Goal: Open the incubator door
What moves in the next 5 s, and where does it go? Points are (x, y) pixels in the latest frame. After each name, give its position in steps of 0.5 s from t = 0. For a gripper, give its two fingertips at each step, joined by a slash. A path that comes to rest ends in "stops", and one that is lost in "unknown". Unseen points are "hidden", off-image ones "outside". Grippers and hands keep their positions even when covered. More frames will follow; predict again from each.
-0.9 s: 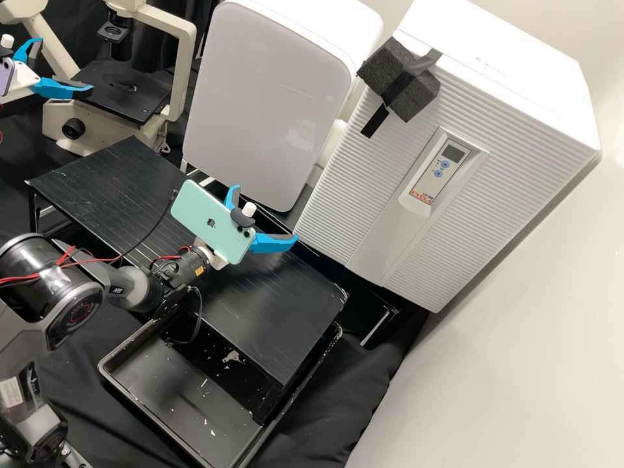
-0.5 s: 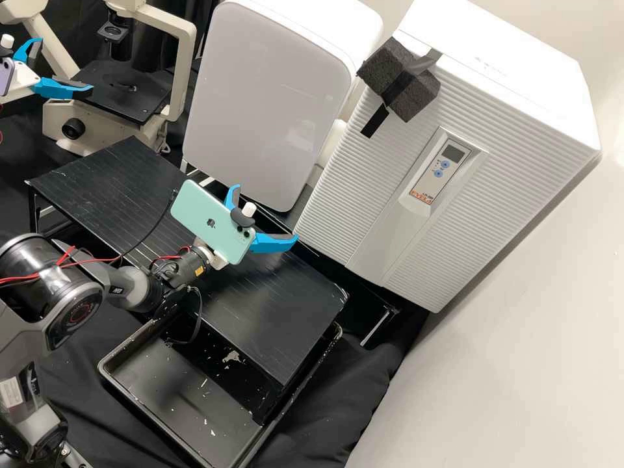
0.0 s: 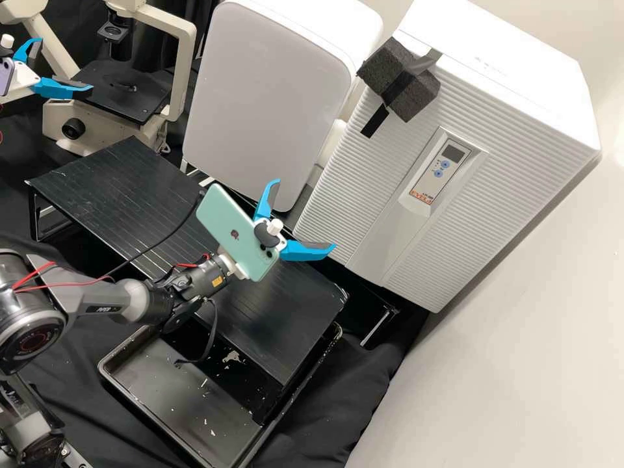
white ribbed incubator door: (436, 179) (436, 179) (436, 179) (436, 179) (436, 179) (436, 179) (436, 179) (436, 179) (435, 182) (435, 187) (436, 204)
right gripper: (279, 180)/(335, 245) (321, 144)/(377, 215) (324, 138)/(381, 207) (329, 133)/(385, 201) (336, 136)/(386, 197) (338, 138)/(382, 188) (338, 139)/(376, 180) (338, 140)/(373, 176) (335, 147)/(363, 177) (330, 161)/(351, 184) (309, 192)/(321, 208)

